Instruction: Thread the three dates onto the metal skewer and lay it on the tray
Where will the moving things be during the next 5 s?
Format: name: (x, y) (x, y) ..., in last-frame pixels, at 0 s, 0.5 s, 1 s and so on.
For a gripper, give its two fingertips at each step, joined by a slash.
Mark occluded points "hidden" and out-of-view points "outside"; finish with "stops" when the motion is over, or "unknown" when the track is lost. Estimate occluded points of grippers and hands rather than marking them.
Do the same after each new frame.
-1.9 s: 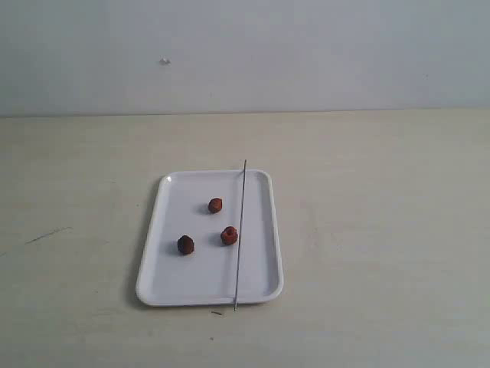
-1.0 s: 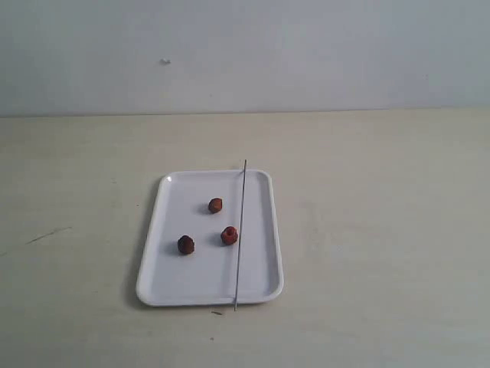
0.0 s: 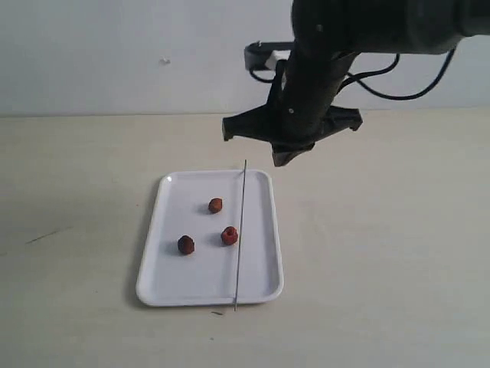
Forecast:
thin metal skewer: (240, 234) (240, 234) (240, 234) (240, 234) (240, 234) (241, 234) (242, 234) (245, 233) (247, 228) (255, 222) (270, 211)
robot's right gripper: (277, 164)/(277, 164) (234, 201)/(236, 201) (240, 208)/(257, 209) (238, 204)/(255, 205) (234, 211)/(250, 212) (234, 215)/(250, 216) (236, 219)/(252, 220) (241, 219)/(245, 220) (243, 218)/(244, 218) (245, 203)/(246, 203) (255, 193)/(257, 193)

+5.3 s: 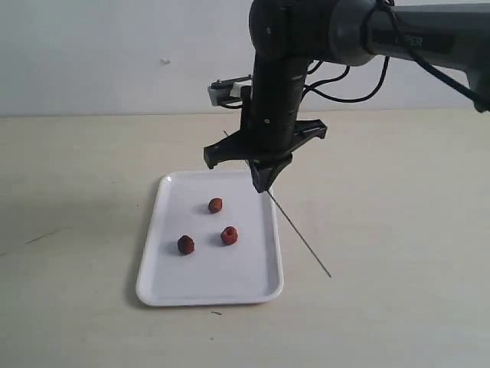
thin metal skewer: (276, 203) (314, 213) (314, 214) (315, 214) (316, 215) (336, 253) (347, 282) (354, 274) stops
robot's left gripper: outside outside outside outside outside (98, 136)/(99, 136) (188, 150)/(199, 173) (214, 183)/(206, 219) (228, 189)/(220, 225) (219, 197)/(209, 232) (221, 194)/(213, 228)
robot's right gripper: (257, 189)/(258, 189) (287, 197)/(288, 197) (296, 213)/(298, 212) (295, 209)/(296, 208) (290, 200)/(291, 199) (305, 233)/(306, 232) (335, 284)/(336, 283) (331, 253)/(332, 252) stops

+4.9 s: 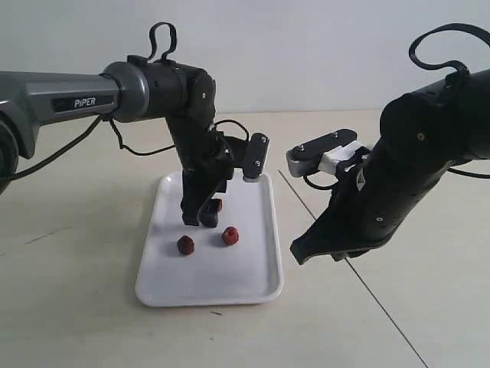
thin metal skewer: (356, 272) (355, 271) (355, 271) (355, 271) (353, 270) (338, 261) (317, 248) (295, 235) (285, 225) (280, 213) (276, 202)
small reddish-brown date: (215, 205) hidden hidden hidden hidden hidden hidden (224, 96) (226, 94) (237, 87) (247, 80)
robot's left gripper: (221, 194)/(212, 228) (219, 204)/(215, 221) (219, 204)/(215, 221) (219, 204)/(215, 221) (218, 190)/(217, 207) (223, 153)/(228, 165) (224, 96)/(232, 93) (226, 96)/(235, 87) (227, 100)/(235, 90) (233, 85)/(240, 75) (253, 82)/(259, 70)
robot's right gripper: (332, 254)/(333, 254) (332, 254)/(333, 253) (332, 254)/(333, 253) (331, 253)/(332, 252) (328, 251)/(330, 250) (327, 248)/(328, 248) (290, 240)/(291, 239) (267, 216)/(269, 215) (267, 207)/(269, 206) (257, 195)/(258, 194) (259, 185)/(260, 185)

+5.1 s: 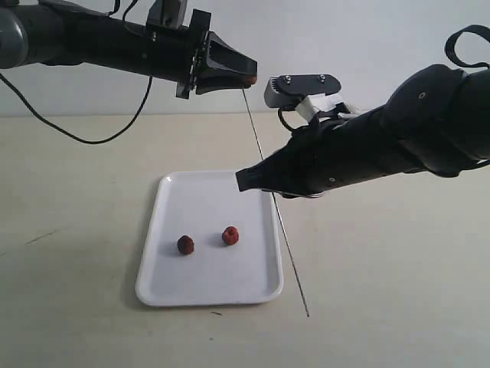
thin metal skewer: (275, 199) (274, 199) (273, 198) (274, 191) (275, 190) (275, 187) (279, 176) (276, 149) (279, 142) (282, 135) (284, 150)
small reddish-brown date: (250, 78) (248, 75) (245, 72) (246, 71) (247, 70) (251, 70) (265, 76) (269, 88) (273, 87) (278, 86) (278, 107)
robot's left gripper: (254, 82)/(260, 71) (253, 79)/(260, 67) (250, 76)/(257, 65) (248, 75)/(255, 64) (249, 72)/(256, 60) (257, 75)/(264, 63) (267, 80)/(274, 68) (271, 93)/(278, 82) (273, 94)/(279, 83) (274, 97)/(283, 83) (258, 84)/(268, 64)
robot's right gripper: (259, 184)/(261, 184) (259, 182)/(261, 181) (258, 183)/(260, 183) (261, 176)/(262, 176) (260, 178)/(261, 178) (261, 174)/(263, 174) (269, 160)/(270, 160) (263, 133)/(264, 133) (267, 127)/(268, 127) (271, 121)/(273, 121) (271, 120)/(272, 120)

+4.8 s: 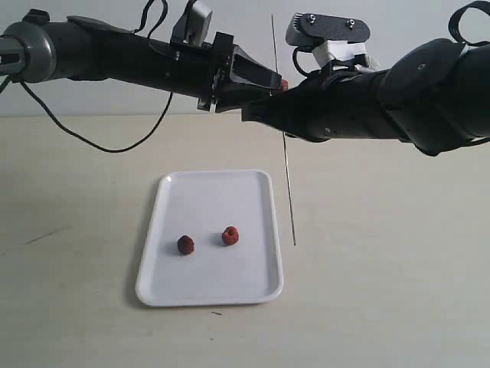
thin metal skewer: (283, 130) (285, 179) (308, 259) (310, 268) stops
small reddish-brown date: (281, 85) (273, 139) (289, 215) (292, 229) stops
robot's left gripper: (272, 101)/(284, 83) (234, 99)/(245, 88) (218, 158)/(230, 166) (208, 227)/(212, 249) (222, 225)/(226, 248) (230, 220)/(230, 246) (232, 231)/(231, 257) (234, 230)/(234, 255) (234, 234)/(234, 250) (234, 234)/(235, 248) (241, 196)/(243, 206)
robot's right gripper: (273, 117)/(275, 117) (270, 164)/(272, 164) (288, 239)/(290, 238) (293, 253)/(294, 253) (292, 253)/(294, 253) (293, 253)/(294, 253) stops

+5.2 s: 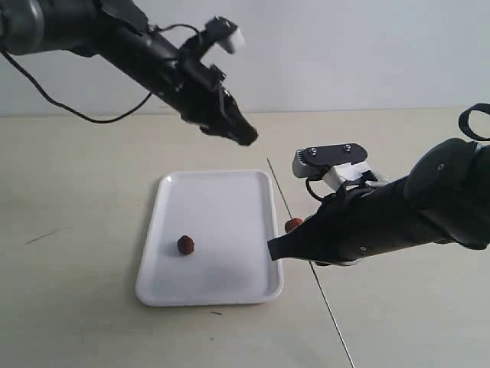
thin metal skewer: (312, 266) (309, 254) (306, 242) (304, 232) (304, 229) (302, 227) (296, 222) (296, 223) (296, 222) (294, 212) (289, 193)
small reddish-brown date: (294, 226) (290, 212) (287, 198) (284, 186) (286, 184) (286, 186) (280, 182) (281, 183) (281, 183) (281, 173) (277, 156)
plump red date: hidden hidden hidden (247, 86) (253, 88) (253, 90) (252, 94) (254, 99) (259, 101) (264, 100) (265, 98)
robot's left gripper: (249, 139)/(255, 145) (230, 82)/(235, 76) (240, 91)/(243, 82) (252, 90)/(255, 81) (257, 91)/(260, 82) (257, 95)/(260, 86) (257, 96)/(260, 87) (256, 102)/(259, 94) (267, 107)/(271, 100) (270, 108)/(274, 100) (281, 113)/(286, 105)
robot's right gripper: (294, 250)/(295, 249) (293, 240)/(294, 240) (291, 218)/(292, 218) (283, 212)/(284, 211) (285, 206)/(286, 206) (285, 206)/(286, 206) (278, 201)/(280, 201) (278, 202)/(279, 201) (278, 202)/(280, 202) (278, 190)/(279, 190) (275, 160)/(277, 160)

